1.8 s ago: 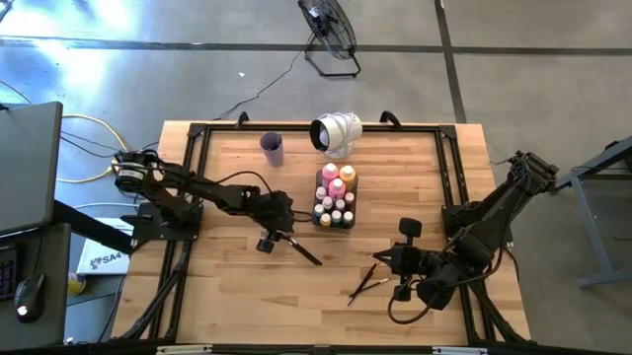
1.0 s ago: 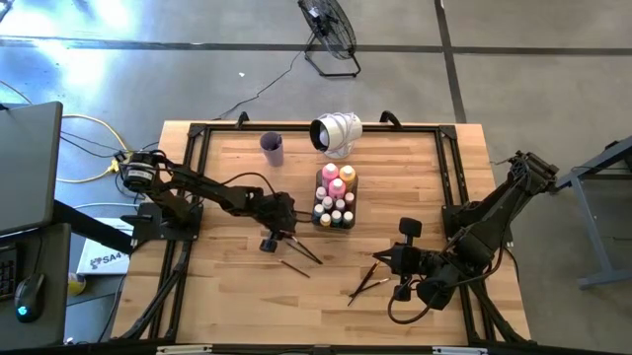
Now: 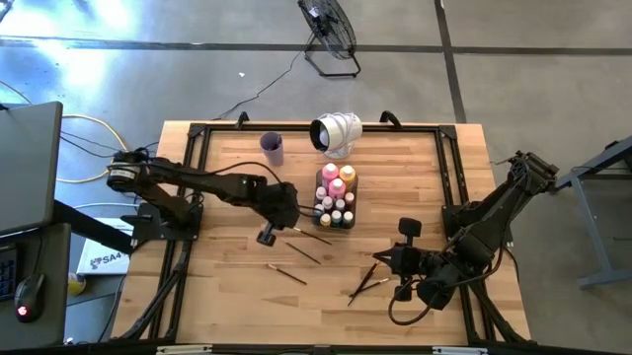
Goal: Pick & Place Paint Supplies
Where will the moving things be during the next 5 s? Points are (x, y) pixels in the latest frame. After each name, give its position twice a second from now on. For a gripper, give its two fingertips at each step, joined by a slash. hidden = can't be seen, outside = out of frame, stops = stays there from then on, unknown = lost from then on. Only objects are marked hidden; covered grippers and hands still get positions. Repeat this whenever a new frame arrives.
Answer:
dark paintbrush with light bristles: (312, 236) (313, 229) (319, 219) (322, 219) (322, 220) (322, 223) (323, 226) (324, 227) (325, 228) (319, 228) (304, 225)
robot's left gripper: (292, 227)/(292, 227) (290, 217)/(290, 218) (294, 215)/(294, 215) (296, 216)/(296, 216) (297, 219)/(297, 219) (298, 219)/(298, 219) (304, 207)/(304, 210) (286, 195)/(286, 200) (275, 207)/(275, 207) (272, 207)/(272, 207) (266, 221)/(266, 221)
robot's right gripper: (374, 254)/(374, 254) (364, 253)/(364, 253) (333, 248)/(333, 248) (325, 234)/(326, 231) (320, 222)/(323, 214) (321, 222)/(322, 221) (324, 222)/(324, 222) (337, 220)/(337, 220) (334, 222)/(334, 221) (321, 228)/(321, 228) (297, 227)/(297, 227)

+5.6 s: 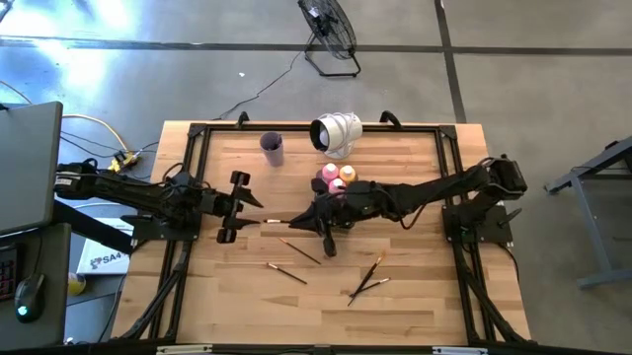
dark paintbrush with light bristles: (286, 222) (286, 221) (286, 219) (286, 219) (286, 220) (282, 184) (284, 164) (267, 151) (264, 148) (268, 148) (272, 150)
robot's left gripper: (264, 209)/(260, 224) (286, 213)/(280, 229) (288, 217)/(282, 232) (286, 222)/(285, 225) (286, 224)/(286, 225) (283, 194)/(283, 196) (279, 162)/(279, 162) (264, 143)/(264, 143) (262, 137)/(263, 137) (265, 138)/(266, 140) (268, 124)/(274, 131)
robot's right gripper: (290, 225)/(290, 224) (290, 223)/(290, 223) (290, 222)/(290, 221) (290, 220)/(290, 219) (290, 223)/(290, 217) (315, 230)/(314, 220) (325, 232)/(325, 226) (344, 235)/(344, 230) (346, 241)/(346, 237) stops

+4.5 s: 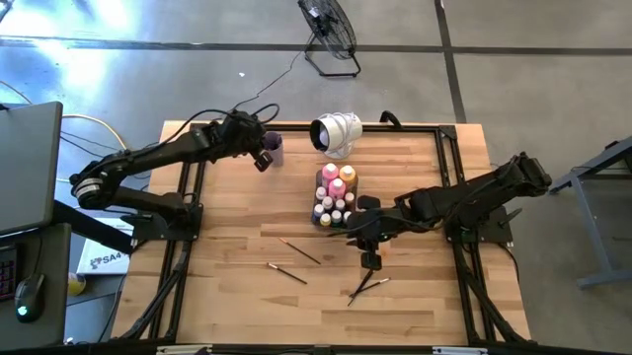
robot's left gripper: (265, 138)/(266, 140) (268, 124)/(274, 131) (265, 148)/(265, 149) (262, 208)/(262, 208) (269, 224)/(269, 224) (263, 242)/(263, 242) (261, 265)/(261, 265) (266, 270)/(265, 271) (269, 257)/(266, 264) (269, 260)/(266, 266) (269, 263)/(268, 265)
robot's right gripper: (347, 243)/(347, 239) (347, 242)/(347, 237) (348, 242)/(348, 241) (346, 259)/(346, 259) (341, 258)/(341, 258) (346, 262)/(346, 262) (338, 258)/(338, 258) stops

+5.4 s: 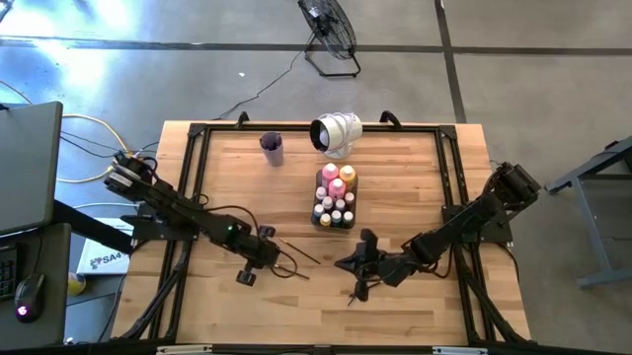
brown paintbrush with silver ferrule: (289, 271) (291, 270) (298, 263) (304, 257) (307, 255) stops
robot's left gripper: (267, 266)/(267, 266) (268, 263)/(268, 263) (275, 256)/(275, 256) (282, 250)/(282, 250) (281, 253)/(281, 253) (284, 257)/(284, 257) stops
robot's right gripper: (336, 264)/(336, 264) (329, 272)/(329, 272) (339, 264)/(339, 264) (328, 269)/(328, 269) (317, 269)/(317, 269) (312, 276)/(312, 275) (313, 271)/(313, 270) (314, 265)/(314, 258) (311, 258)/(311, 253) stops

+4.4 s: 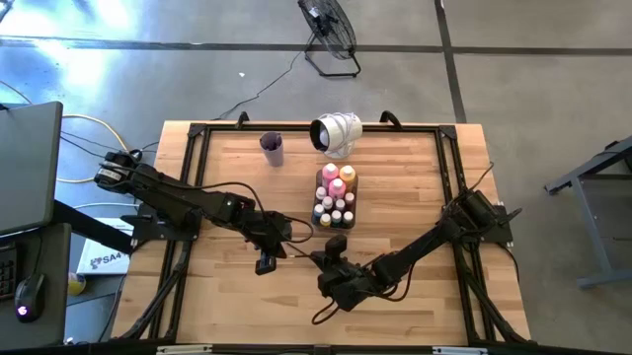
brown paintbrush with silver ferrule: (311, 256) (311, 255) (311, 255) (311, 262) (332, 268) (348, 272) (342, 268) (330, 260) (331, 260) (335, 256) (339, 253)
robot's left gripper: (285, 257)/(285, 257) (285, 257)/(285, 257) (287, 249)/(287, 250) (281, 259)/(277, 266) (294, 261)/(288, 270) (335, 264)/(328, 275) (338, 261)/(332, 273) (338, 261)/(332, 273) (336, 265)/(335, 268) (337, 263)/(337, 264) (339, 258)/(338, 259)
robot's right gripper: (312, 256)/(312, 252) (313, 255)/(313, 254) (315, 253)/(315, 252) (321, 261)/(321, 260) (342, 291)/(342, 291) (357, 271)/(357, 271) (353, 271)/(354, 271) (344, 263)/(344, 263) (344, 263)/(344, 263) (344, 262)/(345, 262) (349, 266)/(352, 260)

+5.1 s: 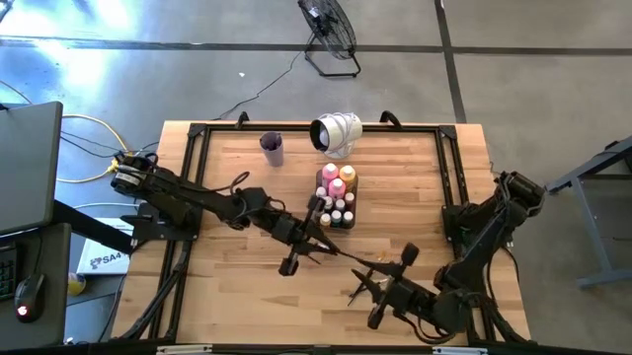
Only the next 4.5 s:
brown paintbrush with silver ferrule: (340, 252) (308, 186) (275, 146) (269, 146) stops
robot's left gripper: (339, 252)/(339, 253) (311, 178)/(311, 178) (276, 133)/(277, 134) (269, 126)/(269, 126) (268, 130)/(268, 130) (271, 132)/(275, 136) (266, 122)/(271, 127) (252, 164)/(252, 165) (252, 213)/(252, 213) (250, 226)/(250, 226)
robot's right gripper: (354, 268)/(358, 260) (377, 280)/(383, 271) (372, 283)/(375, 276) (367, 286)/(369, 281) (364, 282)/(367, 276) (359, 283)/(361, 277) (359, 283)/(361, 277) (358, 287)/(360, 281) (351, 285)/(353, 279) (318, 283)/(319, 278)

